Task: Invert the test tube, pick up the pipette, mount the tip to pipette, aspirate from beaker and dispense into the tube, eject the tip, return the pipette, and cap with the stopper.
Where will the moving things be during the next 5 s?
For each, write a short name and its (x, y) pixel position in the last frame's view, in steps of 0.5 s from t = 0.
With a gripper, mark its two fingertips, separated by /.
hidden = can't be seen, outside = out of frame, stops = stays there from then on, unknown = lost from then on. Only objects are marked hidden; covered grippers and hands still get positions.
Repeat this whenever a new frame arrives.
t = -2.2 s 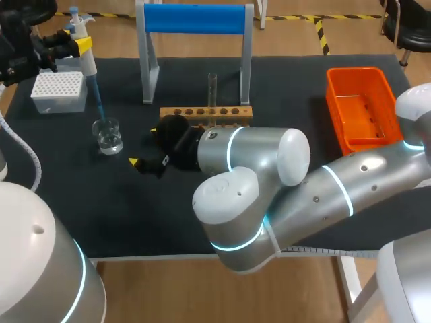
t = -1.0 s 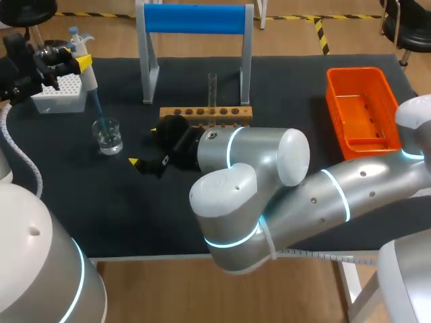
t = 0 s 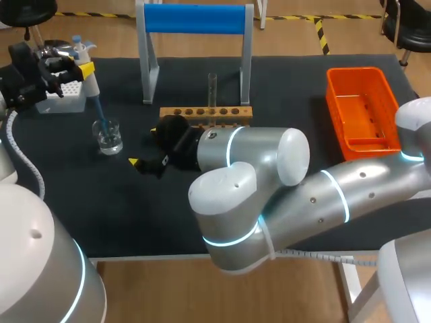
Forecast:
robot's right gripper: (130, 160)/(149, 135) (130, 160)/(149, 135) (130, 160)/(149, 135) (129, 160)/(149, 135) (126, 145)/(146, 117) (139, 115)/(160, 86) (129, 92)/(146, 63) (118, 64)/(125, 47) (119, 45)/(119, 44) (100, 36)/(100, 36) (80, 31)/(80, 31)

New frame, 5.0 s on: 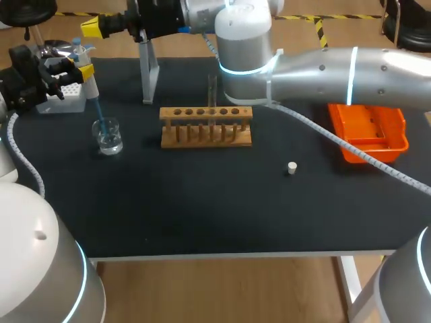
robot's right gripper: (80, 31)/(80, 31) (72, 32)/(72, 32) (66, 30)/(66, 30) (64, 32)/(64, 32) (64, 33)/(64, 33) (65, 36)/(65, 36) (66, 40)/(66, 40) (69, 46)/(69, 46) (68, 43)/(68, 43) (78, 35)/(79, 21) (121, 47)/(123, 22)

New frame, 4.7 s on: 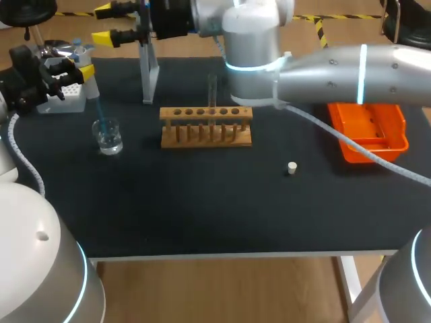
robot's right gripper: (92, 38)/(93, 16) (143, 53)/(145, 28) (194, 67)/(196, 42) (219, 76)/(220, 51) (221, 87)/(222, 63) (221, 92)/(223, 68) (218, 97)/(219, 72) (211, 101)/(211, 77) (208, 101)/(207, 77) (204, 103)/(203, 79) (201, 105)/(201, 80)

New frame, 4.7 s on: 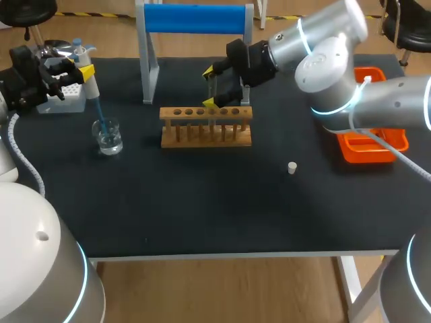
white pipette with blue tip: (90, 87) (90, 87) (90, 87) (90, 86) (89, 78) (92, 65) (108, 47) (142, 21) (180, 8) (202, 3) (206, 2)
robot's left gripper: (87, 61)/(92, 66) (87, 61)/(92, 66) (87, 61)/(92, 66) (87, 61)/(92, 66) (86, 52)/(91, 58) (89, 39)/(95, 45) (104, 21)/(109, 27) outside outside outside outside

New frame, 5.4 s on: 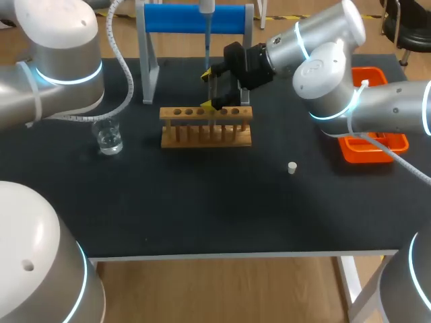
white pipette with blue tip: (207, 1) (208, 1) (209, 1) (211, 2) (211, 6) (209, 12) (207, 14) stops

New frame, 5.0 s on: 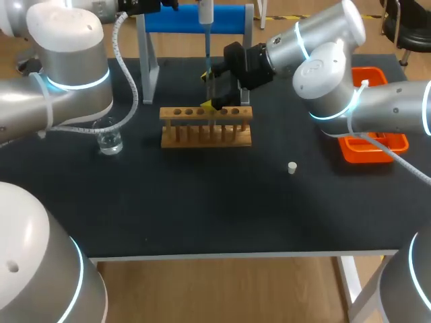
white pipette with blue tip: (205, 11) (207, 16) (208, 19) (209, 21) (209, 24) (209, 27) (209, 29) (209, 31) (210, 33) (210, 36) (211, 38)
robot's left gripper: outside outside outside outside outside outside outside/(218, 3) (214, 0)/(218, 6) (214, 3)/(218, 9) (216, 6)/(220, 12) (216, 7)/(220, 13)

